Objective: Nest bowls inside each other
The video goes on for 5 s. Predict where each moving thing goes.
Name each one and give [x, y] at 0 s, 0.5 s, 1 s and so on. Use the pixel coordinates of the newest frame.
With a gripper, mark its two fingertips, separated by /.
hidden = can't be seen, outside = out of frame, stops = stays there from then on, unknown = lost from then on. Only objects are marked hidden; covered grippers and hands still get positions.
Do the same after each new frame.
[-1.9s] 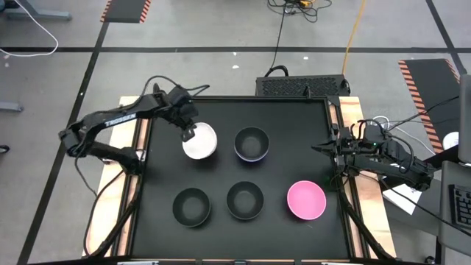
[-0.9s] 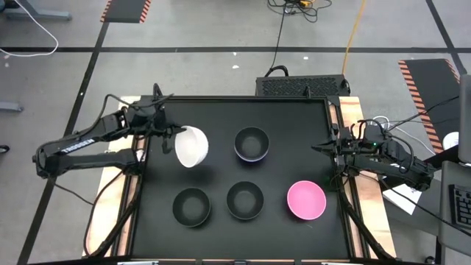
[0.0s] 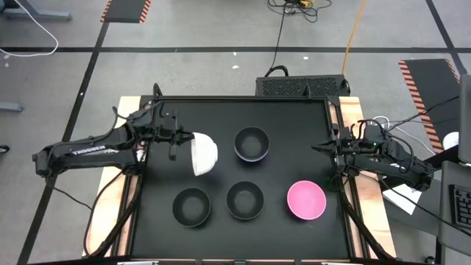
white bowl: [204, 154] [212, 149] [221, 145] [236, 135] [243, 130] [248, 130] [248, 133] [247, 135] [248, 140] [247, 146] [241, 144]
black and purple bowl stack: [252, 144] [252, 144] [252, 144] [252, 144] [252, 144] [252, 144] [252, 144] [252, 144] [252, 144] [248, 149] [241, 146]
left gripper: [194, 137]/[194, 135] [203, 133]/[203, 131] [213, 129]/[213, 127] [232, 120]/[233, 118] [240, 116]/[242, 114] [246, 118]/[247, 115] [246, 120]/[249, 118] [245, 123]/[247, 121] [246, 127]/[248, 125] [244, 135]/[245, 132] [238, 132]/[240, 130]

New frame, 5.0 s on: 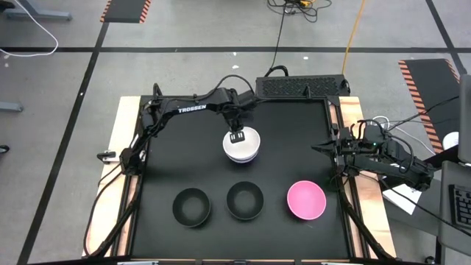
white bowl: [241, 144] [235, 144] [233, 145] [231, 146] [231, 146] [231, 146] [232, 146] [232, 144] [233, 141] [233, 137] [232, 136]
black and purple bowl stack: [241, 146] [235, 146] [233, 147] [232, 148] [232, 148] [232, 148] [232, 149] [232, 146] [233, 143] [233, 139] [232, 138]
left gripper: [238, 132]/[240, 130] [233, 133]/[233, 130] [231, 135]/[232, 132] [230, 136]/[231, 133] [230, 136]/[231, 133] [230, 136]/[231, 133] [231, 137]/[232, 134] [231, 136]/[232, 133] [231, 132]/[232, 129] [230, 127]/[231, 124] [230, 126]/[231, 123]

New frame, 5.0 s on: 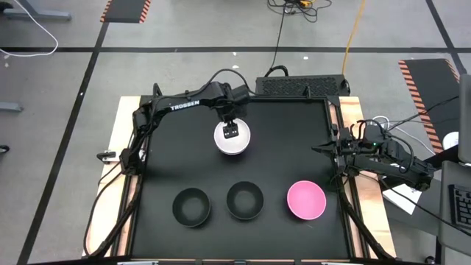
white bowl: [232, 136] [233, 143] [232, 146] [232, 148] [231, 150] stops
black and purple bowl stack: [232, 138] [233, 146] [232, 149] [232, 151] [231, 153] stops
left gripper: [230, 126]/[231, 123] [231, 132]/[232, 129] [231, 135]/[231, 132] [230, 137]/[232, 134] [230, 138]/[233, 135] [229, 140]/[234, 136] [227, 139]/[237, 134] [225, 137]/[240, 132] [224, 135]/[242, 129] [226, 133]/[239, 120] [223, 132]/[231, 114]

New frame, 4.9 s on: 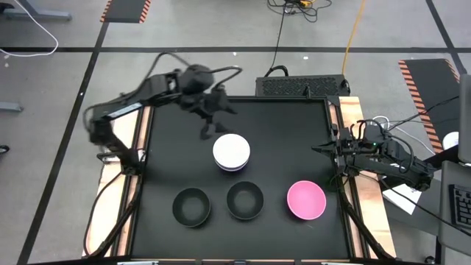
left gripper: [227, 131]/[237, 113] [208, 136]/[208, 118] [191, 143]/[189, 127] [186, 148]/[185, 136] [187, 147]/[186, 143] [190, 150]/[189, 148] [190, 152]/[190, 150] stops
right gripper: [311, 149]/[311, 146] [311, 149]/[311, 146] [311, 149]/[311, 146] [311, 149]/[311, 146] [311, 149]/[311, 146] [311, 149]/[311, 146] [311, 149]/[311, 146] [308, 150]/[308, 148] [296, 162]/[296, 160] [298, 185]/[296, 183] [309, 189]/[300, 183]

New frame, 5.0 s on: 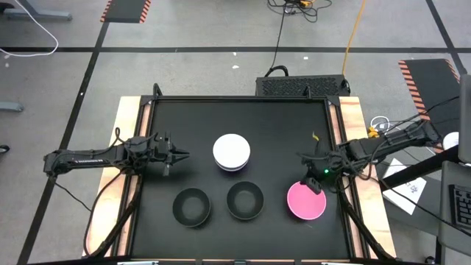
pink bowl: [306, 200] [306, 200] [306, 200] [306, 199] [305, 199] [305, 198] [305, 198] [305, 198] [303, 196] [300, 193] [295, 191]
right gripper: [309, 189]/[300, 183] [309, 194]/[300, 189] [314, 191]/[302, 189] [313, 190]/[302, 187] [312, 189]/[301, 184] [311, 187]/[300, 182] [307, 186]/[298, 181] [307, 186]/[298, 181] [305, 184]/[300, 180] [303, 181]/[300, 178] [299, 178]/[297, 175]

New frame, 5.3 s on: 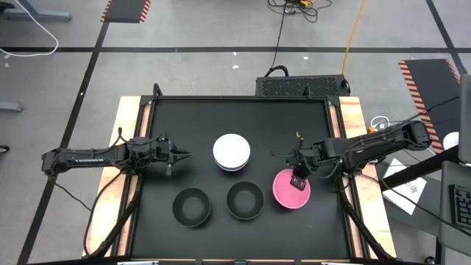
pink bowl: [291, 188] [290, 180] [288, 172] [285, 160] [288, 152] [275, 143] [262, 138] [251, 139] [243, 142] [239, 144] [236, 146]
right gripper: [294, 175]/[293, 172] [292, 167]/[290, 164] [289, 158]/[287, 156] [286, 146]/[284, 144] [291, 138]/[288, 136] [278, 129]/[277, 127] [266, 123]/[264, 120] [255, 124]/[254, 121] [248, 127]/[247, 124] [244, 131]/[243, 128] [241, 133]/[239, 130]

